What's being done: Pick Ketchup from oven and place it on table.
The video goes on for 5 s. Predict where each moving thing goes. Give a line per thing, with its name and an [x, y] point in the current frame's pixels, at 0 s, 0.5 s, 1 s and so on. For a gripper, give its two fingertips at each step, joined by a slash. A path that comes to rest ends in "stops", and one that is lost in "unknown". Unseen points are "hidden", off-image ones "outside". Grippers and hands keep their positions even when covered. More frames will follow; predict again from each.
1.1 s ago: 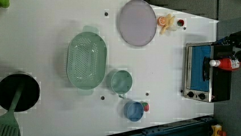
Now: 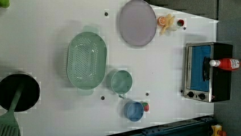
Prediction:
red ketchup bottle: [227, 64] [227, 64] [227, 64] [227, 65] [228, 66] [234, 64] [240, 63] hidden [208, 55] [172, 70] [165, 72]
black robot gripper: outside outside outside [233, 56]/[232, 72] [231, 59]/[232, 72] outside outside outside [201, 45]/[217, 54] [169, 62]/[183, 70] [180, 61]/[192, 68]

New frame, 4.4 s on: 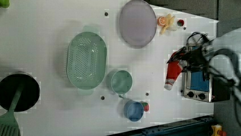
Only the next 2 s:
red ketchup bottle: [174, 69] [166, 71] [158, 74] [151, 76] [150, 76]
black robot gripper: [167, 62]/[181, 71] [177, 62]/[190, 69] [188, 61]/[199, 66] [198, 60]/[208, 64] outside

